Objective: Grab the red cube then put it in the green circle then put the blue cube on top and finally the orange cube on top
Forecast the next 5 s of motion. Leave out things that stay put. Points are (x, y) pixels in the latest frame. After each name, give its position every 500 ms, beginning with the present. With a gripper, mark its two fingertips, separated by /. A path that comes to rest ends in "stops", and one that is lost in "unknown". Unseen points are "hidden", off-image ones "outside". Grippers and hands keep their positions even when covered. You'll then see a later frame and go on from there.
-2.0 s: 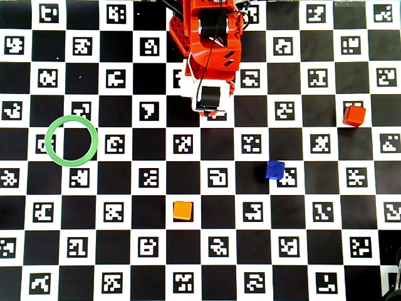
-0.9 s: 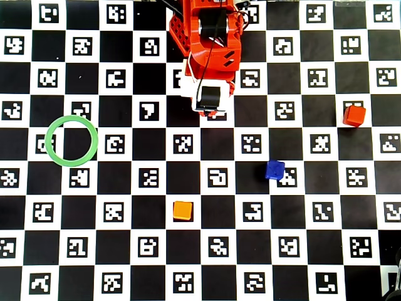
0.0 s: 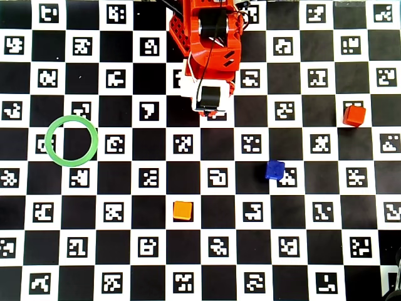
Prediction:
red robot gripper: (206, 114)/(212, 114) (206, 114)/(212, 114) (206, 114)/(212, 114) (209, 106)/(216, 108) (242, 103)/(260, 114) (305, 107)/(346, 131) (346, 100)/(393, 126) (341, 101)/(387, 126) (337, 102)/(380, 127) (341, 102)/(384, 124) (344, 106)/(388, 128)

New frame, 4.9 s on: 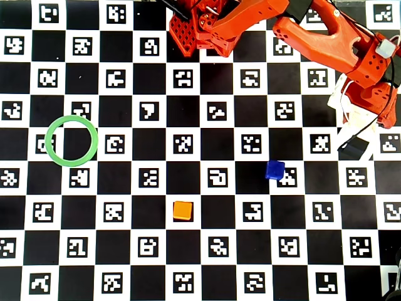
red cube: hidden hidden hidden hidden hidden hidden hidden (76, 132) (73, 135) (68, 140) (70, 139)
red robot gripper: (344, 105)/(388, 127) (344, 109)/(388, 132) (345, 111)/(370, 123) (324, 119)/(345, 131) (303, 127)/(320, 139) (231, 137)/(246, 151) (135, 127)/(145, 144) (95, 124)/(94, 144) (76, 126)/(70, 147) (70, 130)/(65, 152) (73, 130)/(68, 152)

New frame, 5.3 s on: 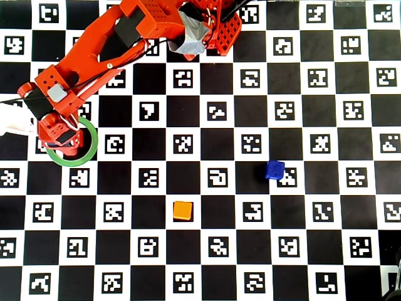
red robot gripper: (75, 129)/(71, 151) (75, 128)/(71, 150) (75, 128)/(73, 159) (75, 125)/(74, 166) (80, 115)/(76, 166) (135, 124)/(130, 176) (210, 134)/(206, 186) (271, 138)/(271, 190) (284, 144)/(289, 193) (281, 152)/(286, 198) (279, 157)/(284, 197)

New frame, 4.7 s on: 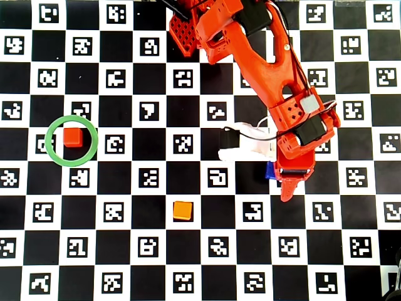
blue cube: (275, 170) (275, 170) (276, 170) (276, 170) (273, 164) hidden hidden hidden (83, 117) (72, 126) (69, 131)
red robot gripper: (279, 156)/(285, 200) (278, 157)/(283, 194) (276, 159)/(281, 188) (275, 161)/(279, 183) (271, 155)/(276, 177) (242, 154)/(244, 177) (164, 132)/(163, 154) (99, 112)/(94, 134) (86, 108)/(80, 130) (74, 117)/(68, 139) (71, 122)/(65, 144)

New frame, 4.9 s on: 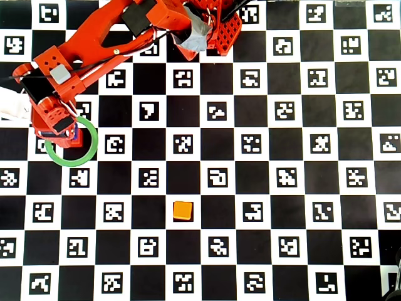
red robot gripper: (71, 122)/(65, 144) (72, 123)/(66, 145) (73, 124)/(68, 146) (73, 124)/(68, 152) (73, 124)/(70, 162) (75, 119)/(73, 166) (98, 128)/(96, 180) (141, 156)/(138, 209) (177, 183)/(173, 234) (187, 194)/(185, 244) (188, 197)/(185, 245)

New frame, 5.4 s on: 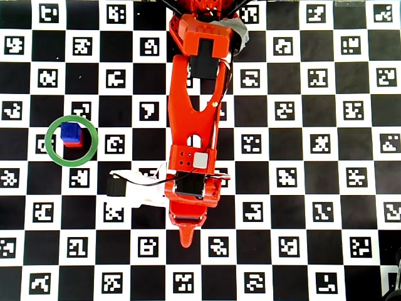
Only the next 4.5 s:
red robot gripper: (188, 199)/(186, 246) (185, 200)/(183, 248) (184, 200)/(182, 241) (185, 194)/(183, 225) (178, 184)/(176, 207) (139, 157)/(135, 181) (99, 131)/(94, 155) (74, 115)/(67, 139) (68, 115)/(61, 138) (65, 119)/(57, 142)

